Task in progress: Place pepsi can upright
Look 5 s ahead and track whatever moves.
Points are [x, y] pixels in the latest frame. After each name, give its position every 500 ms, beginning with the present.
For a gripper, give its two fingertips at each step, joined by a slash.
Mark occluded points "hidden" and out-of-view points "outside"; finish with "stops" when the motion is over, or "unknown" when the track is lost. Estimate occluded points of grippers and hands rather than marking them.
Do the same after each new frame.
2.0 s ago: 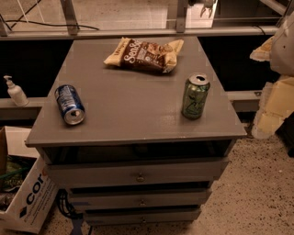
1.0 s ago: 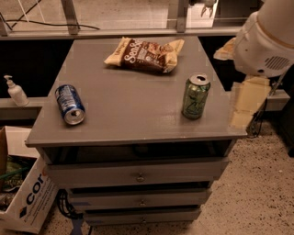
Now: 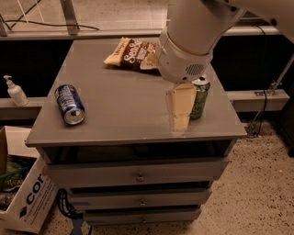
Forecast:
gripper with yellow fingers: [142, 67]/[178, 135] [120, 73]/[159, 140] [120, 66]/[159, 132] [114, 55]/[155, 117] [97, 40]/[143, 94] [78, 39]/[131, 89] [67, 42]/[125, 88] [61, 48]/[123, 89] [49, 65]/[115, 93] [38, 82]/[108, 98] [31, 96]/[103, 101]

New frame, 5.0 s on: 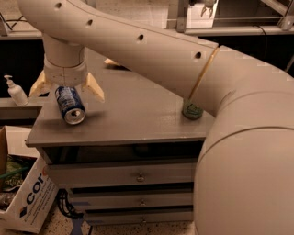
blue Pepsi can: [70, 104] [70, 104] [70, 104] [70, 107] [73, 104] [76, 94] [76, 86] [75, 86] [72, 85] stops
gripper with yellow fingers: [31, 96]/[103, 101] [35, 103]/[98, 101] [49, 108]/[88, 104] [54, 109]/[86, 107] [58, 105]/[89, 108] [61, 92]/[90, 101] [62, 80]/[86, 98] [62, 77]/[82, 99] [62, 75]/[76, 98] [62, 73]/[72, 97] [64, 73]/[72, 97]

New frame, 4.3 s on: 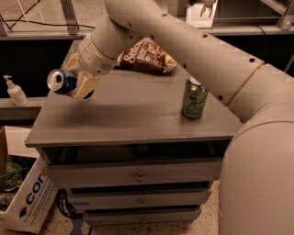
blue Pepsi can: [71, 84] [71, 84] [71, 85] [71, 84] [71, 79] [70, 79] [64, 80] [59, 86] [57, 91] [54, 92] [55, 94]
gripper with yellow fingers: [62, 73]/[72, 97] [63, 73]/[72, 97] [65, 73]/[72, 98] [67, 72]/[71, 96] [69, 67]/[69, 92] [68, 67]/[68, 91] [61, 68]/[62, 92] [57, 75]/[58, 97] [53, 81]/[55, 102] [51, 82]/[53, 104] [51, 83]/[54, 107]

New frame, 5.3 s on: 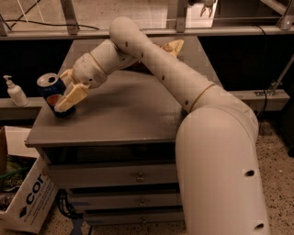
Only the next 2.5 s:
gripper with yellow fingers: [52, 83]/[56, 110] [57, 76]/[68, 112] [62, 69]/[80, 113] [80, 55]/[94, 104] [99, 41]/[108, 94] [112, 31]/[117, 88]

